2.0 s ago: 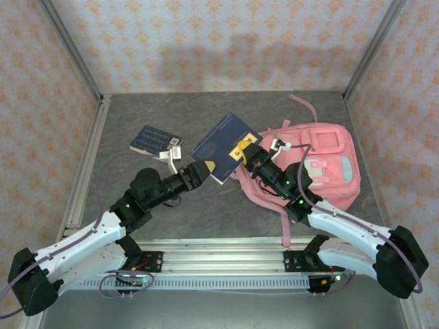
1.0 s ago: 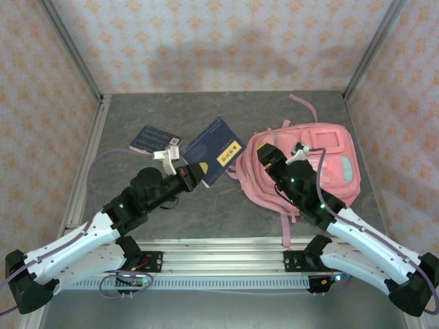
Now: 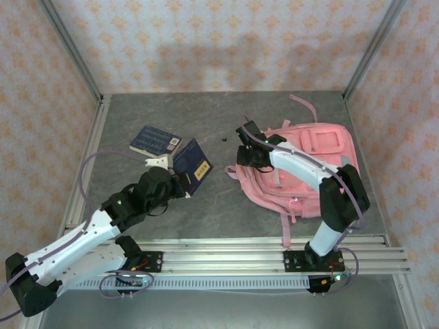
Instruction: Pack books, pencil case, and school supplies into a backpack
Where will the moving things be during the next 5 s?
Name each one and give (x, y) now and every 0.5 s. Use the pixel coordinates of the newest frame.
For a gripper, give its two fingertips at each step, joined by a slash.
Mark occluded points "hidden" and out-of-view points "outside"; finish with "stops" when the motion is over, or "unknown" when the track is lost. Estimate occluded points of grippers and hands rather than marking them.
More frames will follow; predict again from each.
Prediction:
navy book with yellow label: (191, 167) (191, 168) (194, 170) (208, 180) (244, 187) (247, 192) (217, 197) (197, 195) (192, 187) (199, 172) (220, 156)
pink backpack: (300, 169) (298, 169) (287, 169) (273, 167) (264, 160) (258, 142) (257, 143) (256, 144) (256, 145) (255, 147) (255, 149)
robot's left gripper: (188, 177)/(189, 177) (188, 178)/(189, 178) (191, 180)/(192, 180) (206, 186)/(207, 186) (239, 191)/(240, 190) (243, 195)/(244, 195) (203, 203)/(204, 203) (189, 202)/(191, 202) (186, 195)/(188, 195) (188, 181)/(190, 181) (219, 161)/(220, 161)
robot's right gripper: (236, 163)/(245, 162) (241, 161)/(241, 161) (234, 154)/(234, 154) (218, 143)/(218, 143) (206, 145)/(206, 145) (209, 151)/(209, 151) (208, 153)/(210, 153) (204, 161)/(207, 161) (206, 160)/(206, 160) (218, 145)/(218, 145) (230, 140)/(230, 140)

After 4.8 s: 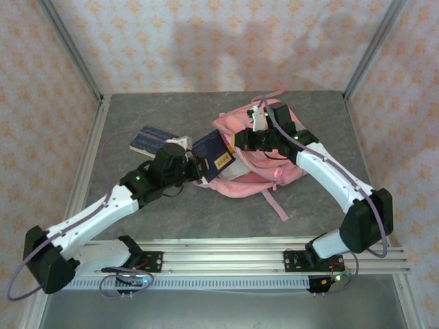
navy book with yellow label: (213, 157) (230, 154) hidden hidden hidden (234, 155) hidden hidden hidden hidden hidden
navy book with barcode: (156, 143) (156, 143) (156, 143) (156, 143) (156, 143) (156, 143) (157, 147) (163, 167) (168, 187) (171, 195) (171, 195)
robot's left gripper: (207, 164)/(209, 164) (231, 157)/(232, 156) (250, 150)/(254, 148) (237, 156)/(249, 149) (218, 157)/(230, 151) (171, 141)/(182, 133) (164, 139)/(173, 130) (165, 158)/(174, 149) (172, 195)/(180, 189) (157, 194)/(163, 189) (154, 204)/(160, 198)
robot's right gripper: (228, 144)/(228, 144) (230, 138)/(230, 138) (228, 135)/(228, 135) (229, 135)/(229, 135) (231, 138)/(231, 138) (223, 153)/(232, 151) (231, 149)/(241, 146) (223, 161)/(232, 159) (204, 180)/(213, 177) (188, 183)/(195, 181) (176, 188)/(184, 184)

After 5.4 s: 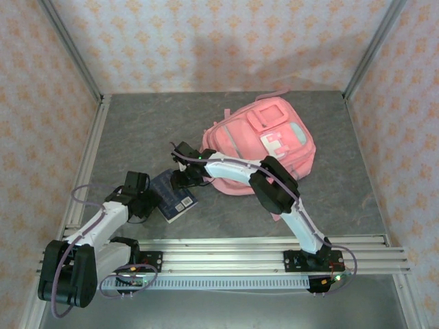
navy book with barcode: (171, 195) (169, 196) (168, 197) (182, 186) (197, 159) (205, 139) (205, 137) (201, 142) (192, 145) (178, 147) (165, 175)
robot's left gripper: (155, 205)/(161, 199) (155, 205)/(160, 200) (155, 204)/(160, 200) (159, 206)/(166, 199) (165, 196)/(175, 183) (180, 172)/(186, 160) (190, 154)/(195, 144) (199, 149)/(200, 147) (199, 149)/(199, 148) (172, 154)/(173, 154) (160, 179)/(162, 179)
robot's right gripper: (171, 193)/(178, 189) (171, 193)/(178, 191) (165, 197)/(169, 199) (176, 194)/(177, 194) (193, 157)/(195, 157) (200, 146)/(201, 147) (199, 145)/(199, 146) (201, 147)/(202, 148) (202, 148)/(203, 149) (223, 143)/(230, 146) (212, 151)/(222, 147)

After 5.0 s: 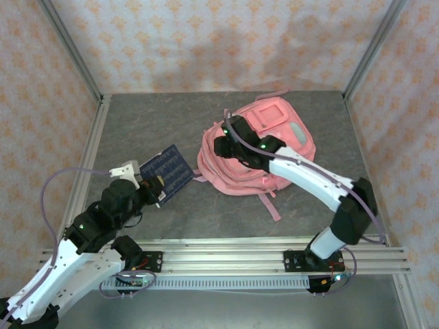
navy book with yellow label: hidden hidden hidden hidden (233, 155) (233, 155) (234, 156) (235, 157) (235, 159) (228, 159) (223, 159)
navy book with barcode: (165, 175) (158, 180) (159, 182) (163, 185) (176, 181) (201, 169) (220, 158) (229, 155) (238, 151) hidden hidden
robot's left gripper: (160, 179)/(162, 179) (154, 184)/(156, 183) (155, 186)/(157, 185) (156, 188)/(158, 187) (169, 186)/(171, 185) (197, 166)/(198, 166) (220, 157)/(221, 156) (247, 146)/(248, 145) (268, 144)/(274, 135) (244, 159)/(257, 152) (218, 157)/(229, 153)
robot's right gripper: (212, 150)/(222, 147) (205, 166)/(214, 162) (202, 167)/(210, 163) (207, 162)/(207, 162) (218, 141)/(218, 141) (228, 135)/(228, 135) (227, 134)/(227, 134) (225, 132)/(225, 132) (224, 126)/(224, 126) (225, 130)/(225, 130) (225, 135)/(225, 135)

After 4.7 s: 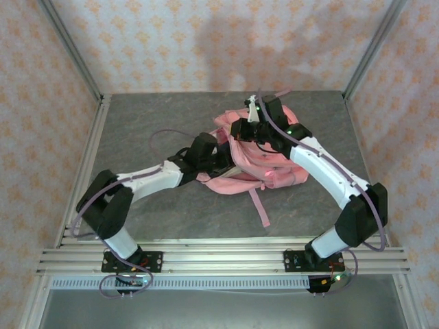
navy book with yellow label: (223, 159) (222, 158) (221, 159) (219, 160) hidden hidden hidden (211, 148) stops
pink backpack: (252, 151) (251, 151) (253, 151) (254, 150) (254, 150) (254, 150) (252, 149) (245, 146) stops
robot's left gripper: (231, 163)/(244, 157) (198, 153)/(205, 150) (195, 169)/(199, 167) (210, 186)/(213, 185) (206, 187)/(209, 187) (202, 191)/(205, 191) (209, 197)/(213, 198) (229, 195)/(242, 199) (240, 186)/(252, 191) (242, 185)/(249, 188) (241, 186)/(242, 186)
robot's right gripper: (226, 132)/(226, 132) (223, 140)/(223, 140) (206, 151)/(206, 151) (203, 147)/(211, 146) (239, 161)/(252, 157) (227, 167)/(238, 161) (223, 161)/(223, 161) (224, 135)/(224, 135) (222, 136)/(222, 136) (219, 138)/(219, 138) (219, 137)/(219, 137)

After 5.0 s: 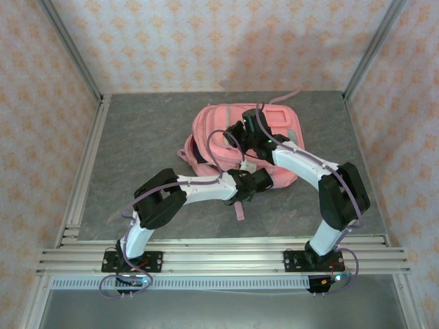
pink backpack: (245, 145) (244, 146) (244, 147) (244, 146) (247, 145) (250, 145) (256, 147) (263, 149) (266, 151) stops
robot's left gripper: (241, 186)/(242, 186) (235, 185)/(235, 185) (231, 187)/(231, 187) (231, 186)/(231, 186) (231, 186)/(231, 186) (224, 182)/(224, 182) (226, 182)/(226, 182) (243, 195)/(243, 195) (256, 205)/(256, 205) (255, 204)/(255, 204) (238, 194)/(238, 194)
robot's right gripper: (219, 137)/(219, 137) (220, 138)/(220, 138) (227, 138)/(239, 143) (247, 176)/(255, 184) (247, 179)/(250, 184) (260, 179)/(261, 179) (283, 166)/(287, 170) (283, 167)/(289, 174) (267, 192)/(274, 202) (270, 193)/(270, 193) (278, 191)/(278, 191)

